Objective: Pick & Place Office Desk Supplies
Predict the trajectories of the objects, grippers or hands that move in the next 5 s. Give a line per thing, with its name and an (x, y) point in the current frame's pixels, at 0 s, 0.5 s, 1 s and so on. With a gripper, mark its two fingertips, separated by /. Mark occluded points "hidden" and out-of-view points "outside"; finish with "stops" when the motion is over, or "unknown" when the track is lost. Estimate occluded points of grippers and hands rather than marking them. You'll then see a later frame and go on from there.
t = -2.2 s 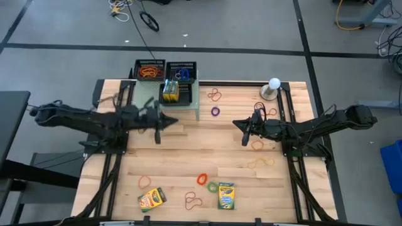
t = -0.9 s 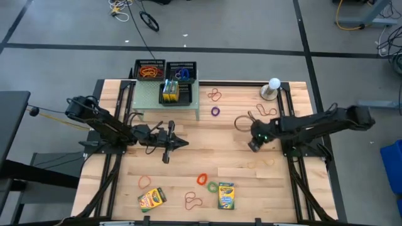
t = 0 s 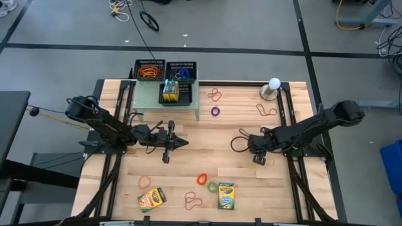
orange rubber band: hidden hidden (215, 154) (213, 153) (213, 153) (212, 151) (211, 148) (197, 127) (175, 95) (153, 64) (151, 65)
robot's left gripper: (189, 142)/(189, 143) (193, 140)/(192, 141) (206, 141)/(207, 148) (213, 144)/(213, 150) (212, 147)/(212, 152) (213, 146)/(212, 154) (213, 145)/(213, 145) (199, 127)/(199, 127) (159, 70)/(159, 70) (149, 59)/(150, 60) (144, 60)/(150, 63)
robot's right gripper: (255, 150)/(256, 146) (238, 148)/(238, 148) (213, 151)/(213, 151) (212, 153)/(212, 153) (212, 154)/(212, 153) (212, 154)/(212, 154) (212, 154)/(212, 153) (212, 153)/(212, 148) stops

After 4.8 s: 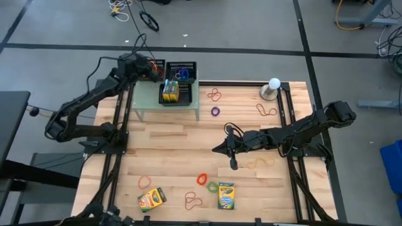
robot's left gripper: (148, 61)/(152, 63) (141, 65)/(147, 68) (140, 58)/(148, 62) (151, 76)/(153, 79) (163, 112)/(163, 112) (166, 130)/(166, 130) (169, 132)/(169, 134) (170, 133)/(170, 135) (172, 136)/(171, 138) stops
robot's right gripper: (212, 151)/(212, 150) (212, 149)/(212, 149) (212, 149)/(212, 148) (215, 140)/(215, 140) (224, 127)/(224, 127) (226, 108)/(227, 108) (216, 98)/(216, 97) (215, 97)/(216, 93) (214, 95)/(215, 92) (218, 94)/(220, 89) (218, 97)/(225, 93)

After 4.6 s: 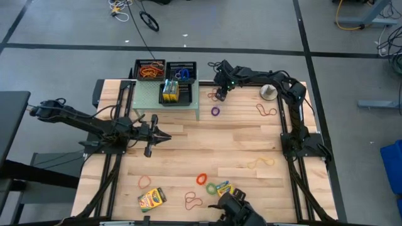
red rubber band: (215, 95) (214, 95) (215, 97) (218, 108) (216, 120) (209, 137) (209, 139) (203, 138) (181, 112) (153, 73) (148, 59)
robot's left gripper: (172, 136)/(171, 138) (172, 136)/(171, 138) (172, 134)/(172, 136) (174, 134)/(174, 136) (188, 129)/(189, 136) (203, 130)/(205, 138) (210, 132)/(211, 136) (208, 132)/(208, 132) (189, 115)/(190, 115) (151, 65)/(151, 65) (146, 49)/(146, 49)
robot's right gripper: (218, 94)/(222, 88) (219, 96)/(225, 93) (220, 98)/(220, 98) (225, 106)/(225, 106) (216, 121)/(216, 121) (209, 131)/(209, 131) (208, 133)/(208, 133) (208, 134)/(208, 132) (208, 133)/(210, 127) (209, 131)/(209, 131) (209, 132)/(209, 132)

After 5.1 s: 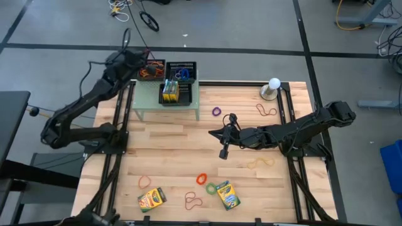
red rubber band: (148, 57) (150, 64) (151, 67) stops
robot's left gripper: (148, 50)/(148, 50) (148, 57)/(151, 58) (142, 60)/(149, 64) (165, 97)/(166, 98) (171, 109)/(171, 109) stops
robot's right gripper: (209, 132)/(209, 132) (209, 133)/(209, 133) (209, 133)/(209, 133) (209, 130)/(209, 130) (209, 130)/(209, 130) (213, 131)/(213, 131) (225, 135)/(225, 135) (225, 131)/(225, 131) (220, 112)/(222, 111) stops

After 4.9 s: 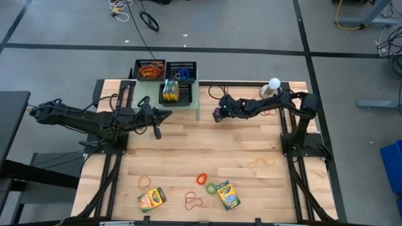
purple hair tie: (217, 111) (204, 92) (192, 73) (188, 72) stops
robot's left gripper: (172, 111)/(172, 112) (172, 111)/(172, 112) (172, 111)/(172, 112) (172, 111)/(172, 112) (172, 111)/(172, 112) (172, 111)/(172, 112) (172, 111)/(172, 112) (172, 111)/(173, 112) (182, 117)/(182, 117) (194, 141)/(194, 144) (173, 164)/(173, 168)
robot's right gripper: (221, 111)/(222, 110) (218, 92)/(218, 91) (199, 66)/(199, 66) (192, 66)/(195, 64) (191, 68)/(193, 65) (182, 87)/(182, 86) (187, 113)/(187, 112) (209, 117)/(209, 117) (211, 123)/(211, 123) (222, 119)/(222, 119) (223, 120)/(223, 120)

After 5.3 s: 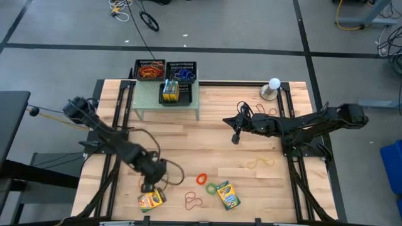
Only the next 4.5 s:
orange rubber band: (144, 182) hidden hidden hidden (163, 132) (152, 97) (145, 75) (147, 66) stops
robot's left gripper: (158, 174)/(157, 180) (150, 174)/(149, 180) (149, 180)/(149, 180) (164, 163)/(164, 164) (164, 127)/(164, 127) (149, 91)/(149, 91) (142, 73)/(142, 73) (144, 63)/(144, 63) (139, 63)/(139, 63) (140, 65)/(141, 65)

